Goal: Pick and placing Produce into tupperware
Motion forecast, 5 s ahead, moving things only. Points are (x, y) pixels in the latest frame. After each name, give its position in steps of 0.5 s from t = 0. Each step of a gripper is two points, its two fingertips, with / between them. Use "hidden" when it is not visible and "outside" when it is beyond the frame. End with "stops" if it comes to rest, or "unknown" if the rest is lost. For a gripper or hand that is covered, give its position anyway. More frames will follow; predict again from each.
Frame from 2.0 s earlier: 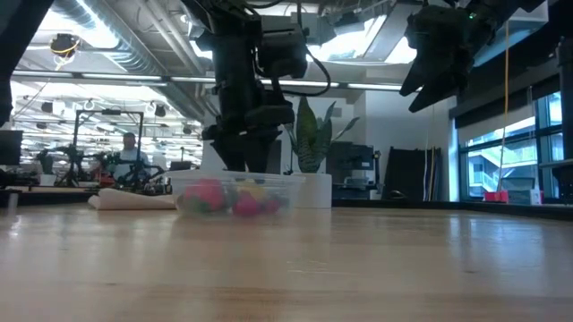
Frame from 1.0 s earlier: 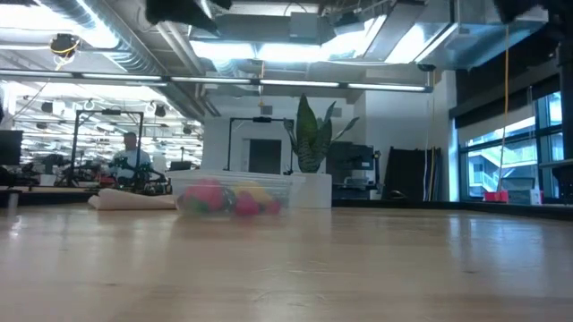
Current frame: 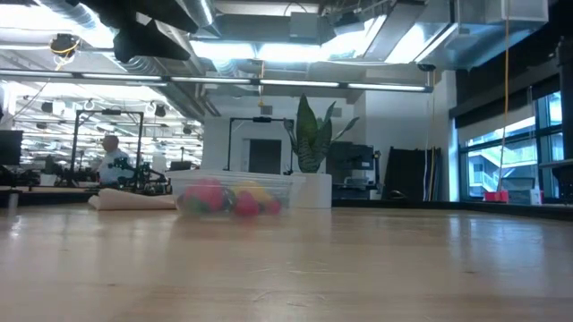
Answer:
red toy fruit: hidden hidden hidden hidden hidden (505, 38) (297, 6) (288, 71) (279, 135) (270, 199) (270, 199)
robot's left gripper: (190, 58)/(197, 33) (191, 57)/(197, 32) (191, 57)/(198, 32) (191, 57)/(198, 32) (191, 57)/(198, 31) (191, 56)/(198, 29) (193, 11)/outside outside outside (181, 0)/outside outside
robot's right gripper: outside outside outside outside outside (478, 2)/(477, 16) outside/(300, 5) (255, 131)/(259, 135) (261, 152)/(266, 157) (261, 137)/(274, 148) (308, 20)/(317, 32)

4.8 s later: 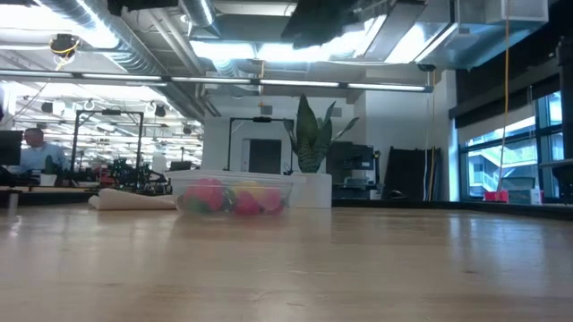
robot's left gripper: (178, 5)/outside (185, 20)/(195, 9) (158, 51)/(170, 42) (153, 91)/(165, 83) (153, 113)/(165, 105) (152, 124)/(164, 116) stops
robot's right gripper: (280, 47)/(290, 58) (354, 31)/(363, 42) (406, 43)/(417, 53) (429, 60)/(442, 71) (433, 82)/(445, 95) (431, 108)/(442, 121) (430, 119)/(442, 130) stops

